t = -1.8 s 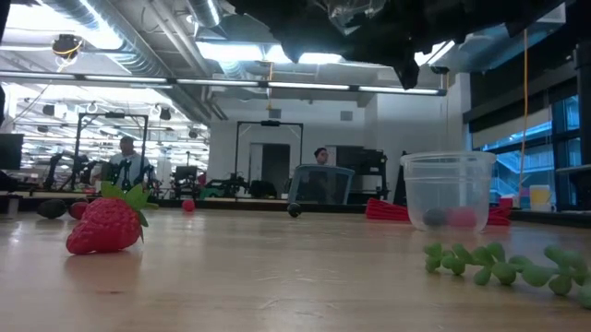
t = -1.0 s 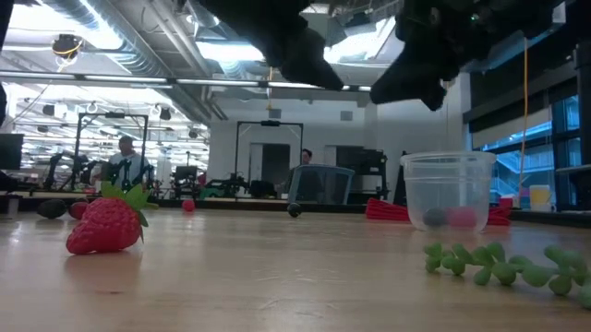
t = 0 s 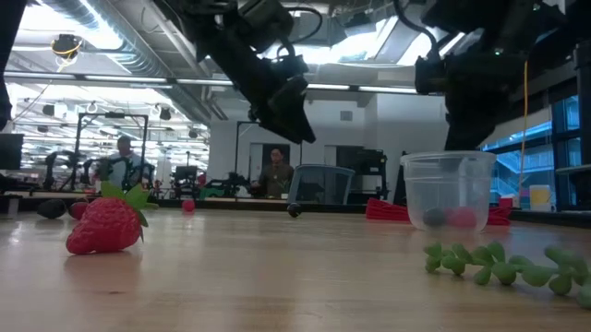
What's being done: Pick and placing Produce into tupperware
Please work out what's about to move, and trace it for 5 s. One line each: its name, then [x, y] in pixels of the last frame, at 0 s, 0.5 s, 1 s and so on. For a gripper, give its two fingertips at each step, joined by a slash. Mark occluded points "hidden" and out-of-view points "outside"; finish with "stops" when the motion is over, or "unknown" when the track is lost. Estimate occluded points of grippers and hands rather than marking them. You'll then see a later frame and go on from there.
dark toy berry: [457, 166] [436, 202] [428, 216] stops
glossy dark toy berry: [295, 210] [295, 210] [295, 210] [295, 210] [295, 210] [296, 195] [294, 156] [298, 120] [306, 101] [313, 89] [324, 75]
robot's left gripper: [299, 142]/[311, 141] [291, 160]/[303, 159] [284, 201]/[298, 201] [287, 220]/[302, 223] [284, 220]/[297, 222] [289, 217]/[295, 219] [291, 166]/[294, 170] [300, 114]/[302, 121] [306, 96]/[309, 104] [314, 86]/[317, 94] [325, 71]/[329, 78]
robot's right gripper: [443, 167]/[444, 170] [438, 161]/[439, 166] [406, 106]/[405, 115] [407, 106]/[406, 115] [408, 106]/[407, 116] [407, 106]/[407, 116] [388, 101]/[391, 109] [350, 75]/[354, 85] [336, 63]/[345, 87] [314, 70]/[329, 94] [311, 64]/[326, 90]

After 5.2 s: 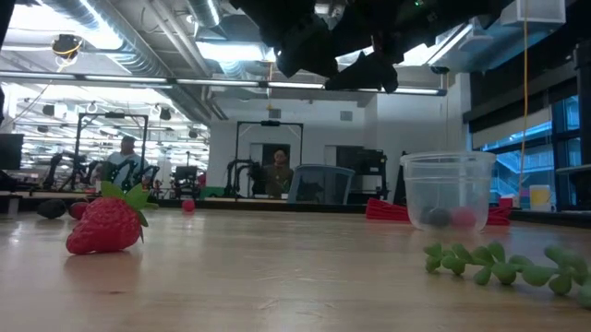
glossy dark toy berry: [330, 69] [329, 70] [330, 74] [334, 85] [391, 114] [430, 145] [452, 177] [447, 216] stops
robot's left gripper: [329, 65]/[334, 74] [327, 66]/[332, 74] [327, 66]/[331, 76] [315, 66]/[325, 85] [251, 85]/[261, 94] [241, 115]/[247, 122] [220, 143]/[222, 146] [193, 145]/[173, 131] [163, 160]/[141, 135] [136, 225]/[111, 226] [123, 254]/[103, 261]
robot's right gripper: [311, 62]/[324, 87] [314, 68]/[319, 77] [315, 70]/[319, 78] [325, 89]/[329, 95] [393, 118]/[395, 121] [426, 158]/[429, 160] [438, 181]/[441, 183] [433, 178]/[439, 183] [426, 174]/[432, 180] stops

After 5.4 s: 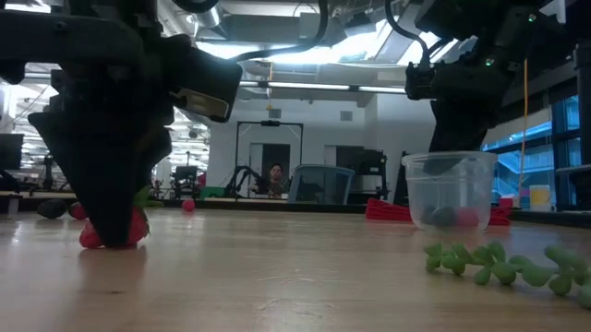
red toy strawberry: [116, 220] [178, 155] [252, 83] [297, 46] [324, 26] [328, 27] [331, 29] [334, 33] [377, 88] [417, 122] [452, 143]
robot's left gripper: [115, 256]/[103, 262] [184, 177]/[177, 178] [268, 74]/[268, 83] [302, 51]/[304, 61] [329, 19]/[334, 28] [334, 20]/[339, 28] [333, 20]/[338, 29] [319, 40]/[329, 52] [261, 83]/[264, 85] [212, 121]/[199, 107] [187, 122]/[168, 90]
robot's right gripper: [425, 174]/[430, 179] [414, 148]/[420, 158] [331, 42]/[336, 70] [320, 16]/[325, 49] [316, 6]/[321, 40] [317, 11]/[320, 36] [318, 15]/[320, 32] [320, 25]/[322, 40] [356, 86]/[358, 96] [423, 143]/[426, 148] [443, 155]/[445, 158]

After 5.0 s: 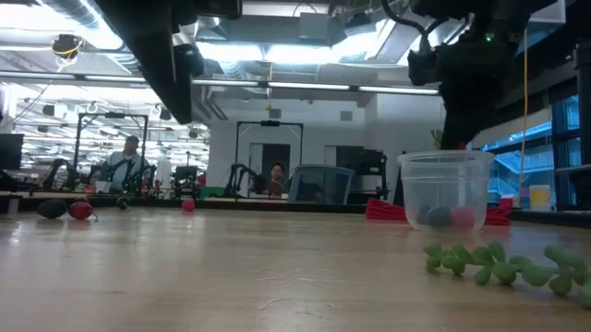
red toy strawberry: [454, 145] [454, 159] [446, 197] [456, 203] [462, 207] stops
small toy blueberry: hidden hidden hidden hidden hidden hidden hidden hidden hidden [151, 145] [185, 119]
robot's left gripper: [184, 122]/[166, 88] [152, 128]/[111, 77] [54, 163]/outside outside outside outside outside outside outside [100, 178]/[94, 181] [220, 72]/[219, 75]
robot's right gripper: [444, 158]/[446, 160] [442, 169]/[445, 171] [436, 166]/[439, 169] [431, 163]/[434, 167] [425, 160]/[428, 165] [424, 159]/[427, 164] [423, 158]/[426, 164] [422, 158]/[425, 163] [421, 157]/[426, 163] [388, 110]/[393, 121] [344, 55]/[346, 73]

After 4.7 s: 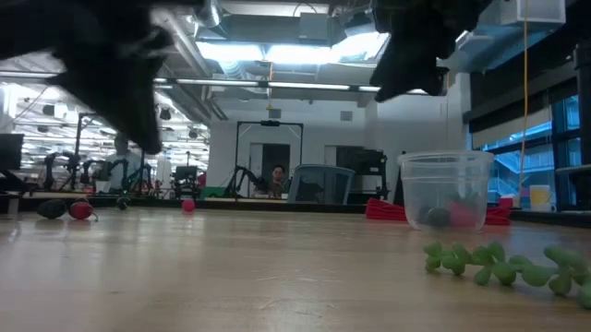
small toy blueberry: [151, 145] [208, 103] [264, 60] [289, 40] [293, 34] [297, 28] [298, 26] [299, 24] [302, 27] [213, 144] [146, 220]
robot's left gripper: [161, 147]/[158, 150] [240, 44]/[240, 46] [283, 42]/[283, 45] [295, 40]/[295, 43] [299, 32]/[299, 35] [299, 28]/[299, 30] [301, 23]/[302, 26] [303, 20]/[304, 24] [305, 29]/[307, 34] [299, 34]/[302, 44] [185, 105]/[181, 106]
robot's right gripper: [372, 85]/[375, 100] [327, 29]/[326, 49] [300, 11]/[297, 34] [298, 15]/[295, 38] [297, 19]/[294, 41] [296, 20]/[294, 42] [296, 18]/[295, 40] [297, 23]/[296, 29] [298, 29]/[297, 33] [318, 51]/[318, 51] [336, 81]/[335, 85]

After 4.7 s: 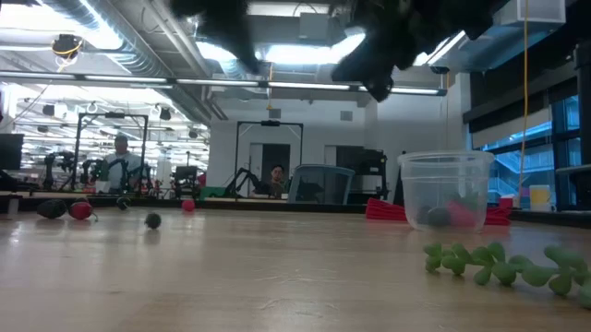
small toy blueberry: [152, 220] [142, 220] [142, 220] [142, 220] [142, 220] [142, 220] [155, 211] [207, 142] [269, 58] [292, 26] [298, 10]
robot's left gripper: [256, 68]/[255, 74] [168, 143]/[159, 144] [153, 189]/[140, 195] [150, 219]/[137, 225] [142, 230]/[129, 237] [143, 232]/[137, 234] [150, 227]/[148, 229] [227, 112]/[226, 113] [276, 61]/[275, 63] [297, 33]/[297, 34] [306, 9]/[306, 10]
robot's right gripper: [334, 76]/[333, 79] [339, 85]/[338, 90] [349, 97]/[347, 101] [349, 97]/[347, 101] [349, 97]/[347, 101] [349, 97]/[347, 101] [349, 97]/[347, 101] [339, 71]/[336, 84] [306, 23]/[310, 58] [302, 5]/[305, 44] outside/[302, 34]

